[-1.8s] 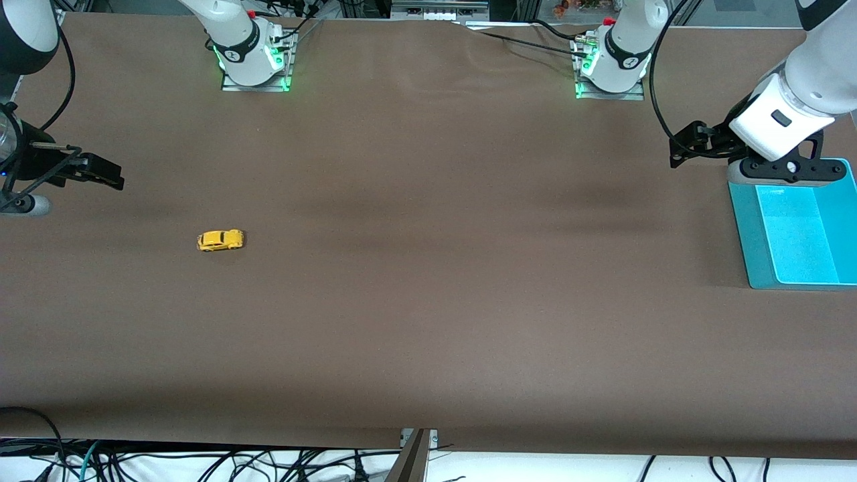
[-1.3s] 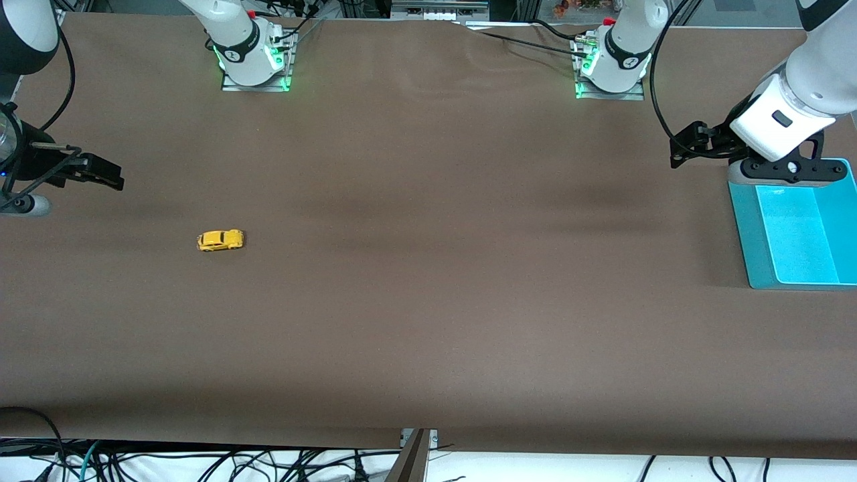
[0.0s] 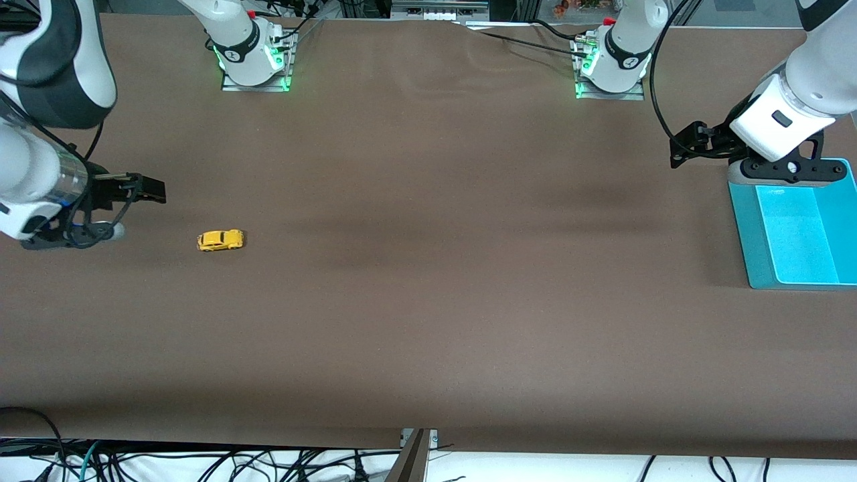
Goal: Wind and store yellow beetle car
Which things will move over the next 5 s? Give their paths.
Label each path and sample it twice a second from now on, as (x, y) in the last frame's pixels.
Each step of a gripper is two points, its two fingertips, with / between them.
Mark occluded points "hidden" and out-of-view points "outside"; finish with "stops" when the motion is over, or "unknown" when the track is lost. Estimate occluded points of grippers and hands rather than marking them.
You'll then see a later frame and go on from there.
yellow beetle toy car: (221, 240) (221, 240) (221, 240) (221, 240) (221, 240) (220, 242) (216, 245) (173, 241) (137, 238) (192, 247) (345, 271)
robot's right gripper: (110, 207)/(158, 200) (148, 254)/(182, 224) (190, 270)/(204, 234) (205, 266)/(210, 233) (205, 265)/(207, 233) (208, 259)/(209, 239) (203, 255)/(205, 240) (157, 251)/(161, 236) (120, 247)/(125, 232) (128, 258)/(138, 227) (118, 266)/(130, 234)

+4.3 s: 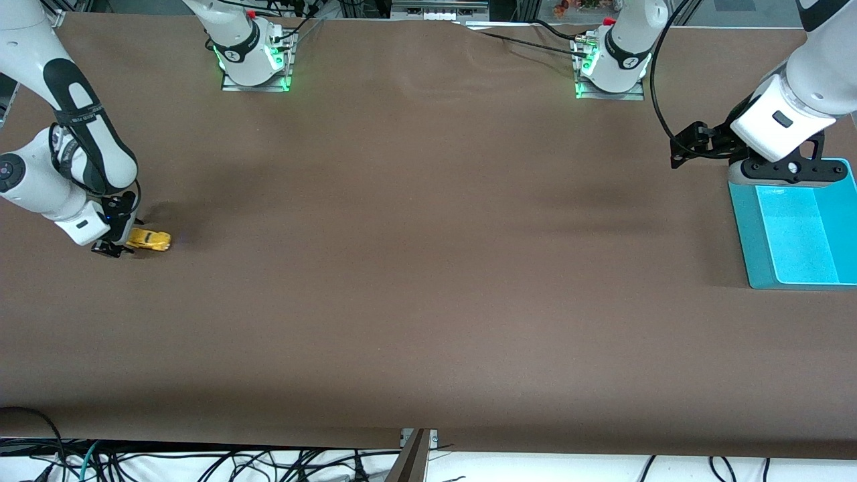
yellow beetle toy car: (149, 240) (290, 262) (489, 293) (657, 316) (754, 328) (820, 337) (828, 337) stops
robot's left gripper: (675, 162)/(728, 164) (675, 162)/(728, 164) (675, 162)/(728, 164) (674, 162)/(727, 164) (665, 167)/(717, 169) (677, 172)/(726, 183) (691, 192)/(737, 210) (704, 204)/(747, 226) (730, 218)/(765, 250) (797, 264)/(818, 306) (842, 301)/outside
robot's right gripper: (129, 253)/(138, 227) (121, 264)/(131, 232) (119, 275)/(138, 242) (136, 277)/(163, 246) (137, 273)/(167, 245) (139, 270)/(171, 244) (148, 262)/(185, 243) (156, 250)/(197, 240) (136, 242)/(182, 232) (81, 218)/(137, 209) (74, 199)/(130, 192)

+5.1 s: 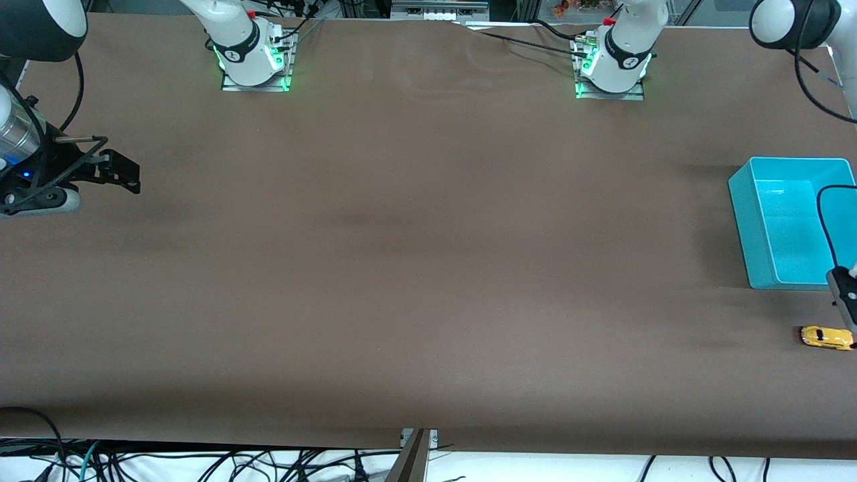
yellow beetle toy car: (828, 337) (828, 337) (828, 337) (828, 337) (828, 337) (831, 339) (849, 345) (854, 301) (847, 256) (803, 233) (792, 231)
robot's left gripper: (840, 307)/outside (836, 318)/(850, 356) (822, 312)/(833, 349) (823, 312)/(833, 348) (831, 320)/(842, 354) (830, 330)/(836, 348) outside outside outside (804, 224)/(806, 240) (787, 228)/(789, 243)
robot's right gripper: (75, 196)/(131, 190) (81, 182)/(136, 180) (81, 182)/(136, 179) (82, 178)/(137, 176) (83, 178)/(138, 176) (83, 178)/(138, 176) (83, 178)/(138, 176) (82, 178)/(137, 177) (70, 177)/(124, 178) (64, 177)/(116, 179) (64, 177)/(117, 179)

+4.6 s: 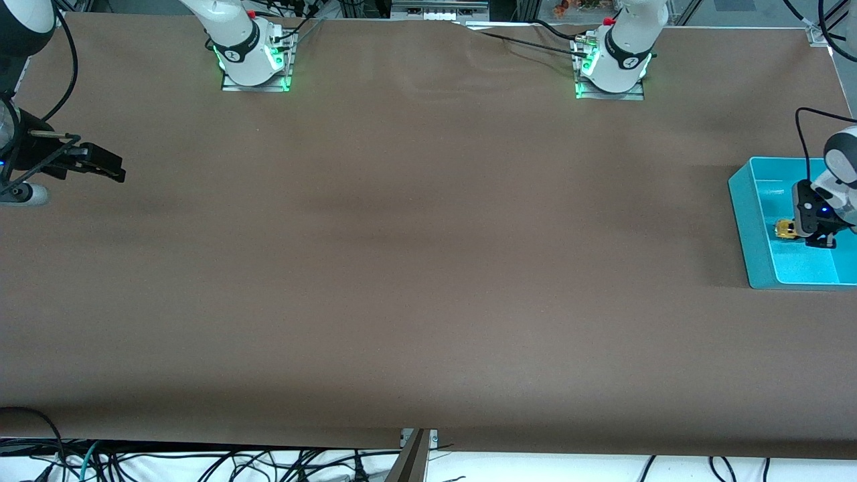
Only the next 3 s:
robot's left gripper: (798, 223)/(800, 239) (787, 228)/(789, 243) (790, 224)/(792, 251) (834, 213)/(837, 250) outside (769, 217)/(794, 261) (711, 201)/(754, 227)

